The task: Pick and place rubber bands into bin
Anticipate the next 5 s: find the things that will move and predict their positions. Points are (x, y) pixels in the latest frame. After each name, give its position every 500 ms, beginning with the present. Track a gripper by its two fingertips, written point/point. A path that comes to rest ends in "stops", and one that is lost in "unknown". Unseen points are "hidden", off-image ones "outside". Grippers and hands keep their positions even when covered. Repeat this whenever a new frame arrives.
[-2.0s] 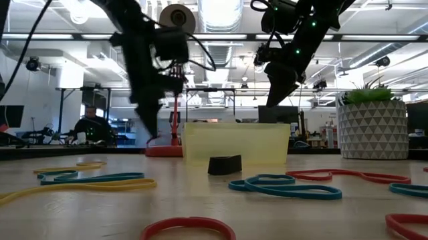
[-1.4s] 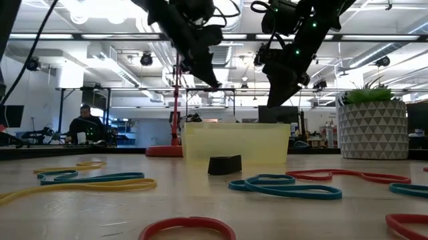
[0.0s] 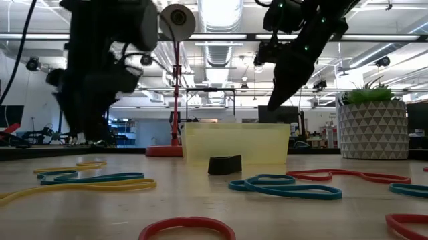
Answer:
yellow rubber band: (71, 167) (71, 167) (74, 167) (83, 166) (161, 113) hidden hidden hidden hidden hidden hidden
wide black rubber band: (225, 165) (225, 165) (225, 165) (225, 165) (225, 165) (225, 165) (225, 165) (225, 165) (226, 165) (227, 162) (233, 75)
robot's left gripper: (76, 135)/(87, 139) (81, 161)/(90, 165) (95, 169)/(97, 169) (117, 162)/(117, 162) (190, 89)/(190, 89) (217, 68)/(217, 68) (212, 100)/(217, 99) (166, 87)/(168, 84) (140, 72)/(144, 63) (142, 67)/(147, 58) (148, 65)/(155, 56)
robot's right gripper: (267, 110)/(268, 111) (271, 101)/(274, 108) (272, 98)/(275, 104) (269, 99)/(273, 103) (270, 103)/(274, 105) (288, 114)/(291, 114) (305, 113)/(296, 113) (258, 129)/(242, 127) (245, 177)/(230, 169) (233, 167)/(229, 165) (227, 72)/(227, 72)

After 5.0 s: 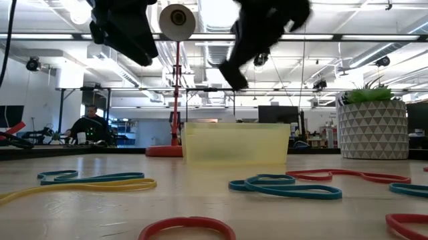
red rubber band: (426, 169) (426, 169) (426, 169) (426, 169) (426, 169) (426, 169) hidden (413, 174) stops
robot's left gripper: (148, 65)/(155, 56) (149, 63)/(156, 54) (141, 68)/(149, 57) (141, 78)/(148, 68) (145, 77)/(153, 66) (145, 77)/(153, 66) (146, 76)/(153, 67) (146, 76)/(153, 67) (145, 79)/(152, 69) stops
robot's right gripper: (227, 72)/(227, 72) (230, 94)/(231, 94) (314, 109)/(298, 108) outside/(417, 143) outside/(416, 170) outside outside (288, 58)/(288, 58) (414, 122)/(395, 123) outside/(403, 156) outside/(421, 186)

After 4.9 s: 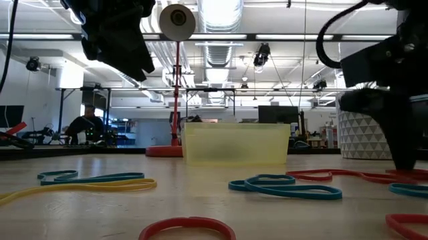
red rubber band: (413, 174) (417, 173) (300, 137) hidden hidden hidden hidden hidden hidden hidden hidden
teal rubber band: (90, 177) (90, 177) (90, 177) (90, 177) (90, 177) (90, 177) (89, 177) (102, 173) (125, 173) (128, 172) (131, 172)
robot's left gripper: (144, 79)/(151, 70) (145, 79)/(151, 70) (145, 79)/(151, 70) (146, 78)/(153, 68) (124, 87)/(124, 76) (51, 133)/outside (53, 186)/(2, 197) (91, 190)/(75, 193) (110, 180)/(110, 180) (151, 83)/(151, 83) (124, 142)/(115, 144)
robot's right gripper: outside/(410, 177) outside (297, 94)/(297, 94) (236, 93)/(237, 93) (247, 104)/(245, 105) (284, 69)/(267, 72) (287, 72)/(275, 77) (285, 71)/(274, 76) (279, 75)/(269, 77) (280, 78)/(271, 80) (283, 82)/(274, 83)

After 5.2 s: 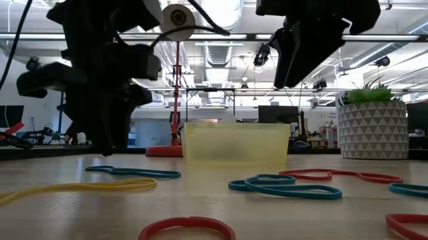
teal rubber band: (132, 172) (132, 172) (132, 172) (138, 171) (139, 171) (139, 164) (193, 87) hidden hidden hidden hidden
robot's left gripper: (122, 151)/(110, 154) (105, 165)/(99, 166) (107, 173)/(102, 174) (128, 147)/(125, 148) (117, 172)/(111, 174) (119, 157)/(119, 157) (196, 47)/(196, 47) (218, 96)/(219, 97) (147, 73)/(140, 69) outside outside
robot's right gripper: (286, 88)/(277, 89) (290, 93)/(281, 93) (292, 96)/(282, 96) (296, 102)/(286, 101) (304, 112)/(293, 110) (304, 112)/(293, 110) (304, 112)/(293, 110) (320, 101)/(310, 101) (322, 98)/(311, 98) (313, 94)/(303, 95) (310, 92)/(301, 94)

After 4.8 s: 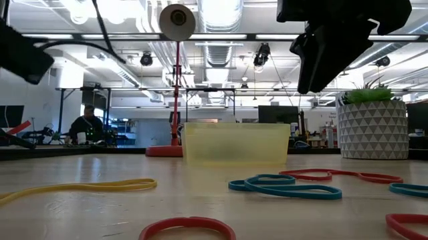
red rubber band: hidden hidden hidden (60, 151) (209, 100) hidden hidden hidden hidden hidden hidden
robot's left gripper: outside outside outside (100, 109)/(100, 109) (212, 67)/(212, 67) (221, 93)/(228, 89) (208, 56)/(214, 42) (178, 95)/(187, 83) (175, 88)/(182, 74) (166, 26)/(167, 4) (135, 72)/(137, 56)
robot's right gripper: (311, 92)/(301, 94) (309, 92)/(300, 94) (305, 91)/(297, 93) (312, 89)/(304, 92) (373, 92)/(356, 94) outside outside outside outside outside (269, 59)/(269, 59)

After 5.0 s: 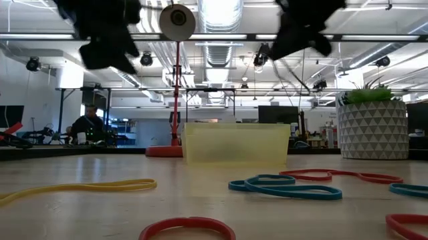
robot's left gripper: (135, 72)/(137, 56) (74, 101)/(74, 79) (55, 127)/(46, 103) outside outside outside outside outside (139, 108)/(139, 108) (20, 114)/(17, 114) outside
robot's right gripper: (269, 59)/(269, 59) (261, 115)/(264, 114) outside/(393, 95) outside outside/(395, 145) (401, 154)/(372, 145) (400, 154)/(372, 146) (400, 154)/(372, 146) (396, 153)/(376, 147) (365, 148)/(356, 140) (366, 151)/(354, 144)

